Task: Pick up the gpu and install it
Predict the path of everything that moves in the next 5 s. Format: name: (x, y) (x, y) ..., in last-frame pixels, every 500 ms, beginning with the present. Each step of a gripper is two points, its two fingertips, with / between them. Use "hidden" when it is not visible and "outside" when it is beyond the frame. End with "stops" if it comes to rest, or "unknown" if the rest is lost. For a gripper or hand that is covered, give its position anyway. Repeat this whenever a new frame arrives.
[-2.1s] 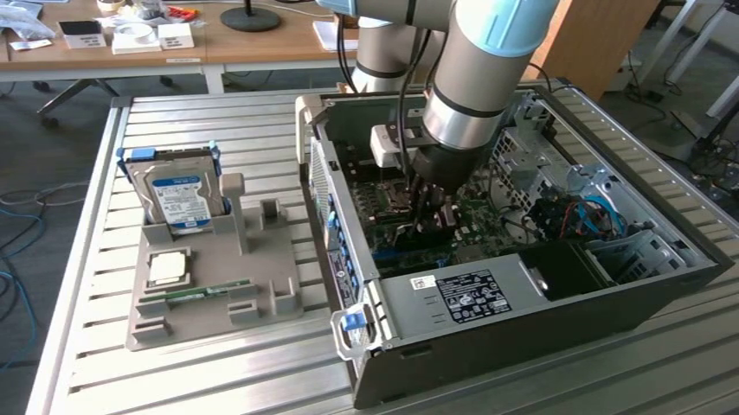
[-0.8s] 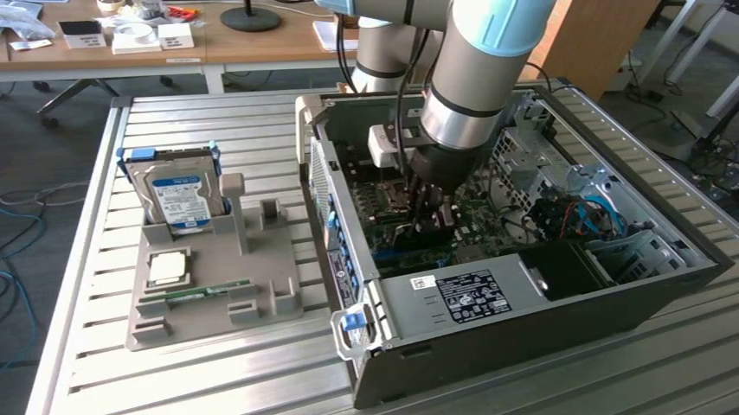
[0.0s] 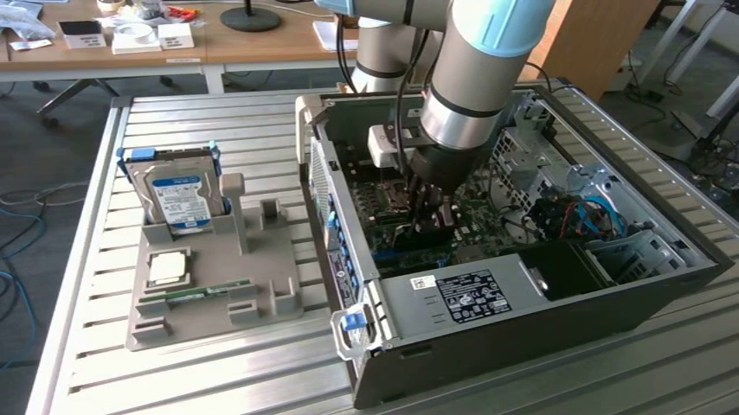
gripper: (414, 222)/(417, 232) (414, 222)/(417, 232) (414, 222)/(417, 232) (414, 222)/(417, 232) (413, 222)/(417, 232) (411, 210)/(422, 241) (409, 198)/(427, 247) stops

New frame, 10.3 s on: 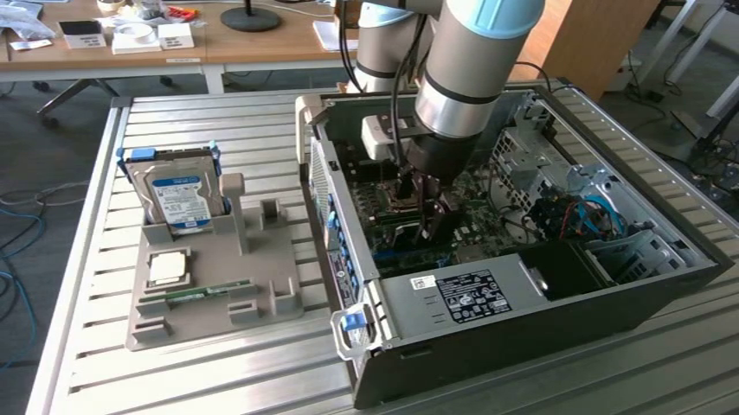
gripper: (406, 195)/(423, 238) (406, 200)/(421, 236) (408, 208)/(417, 231) (410, 215)/(414, 225) (411, 219)/(412, 221) (411, 220)/(411, 220) (415, 219)/(415, 219) stops

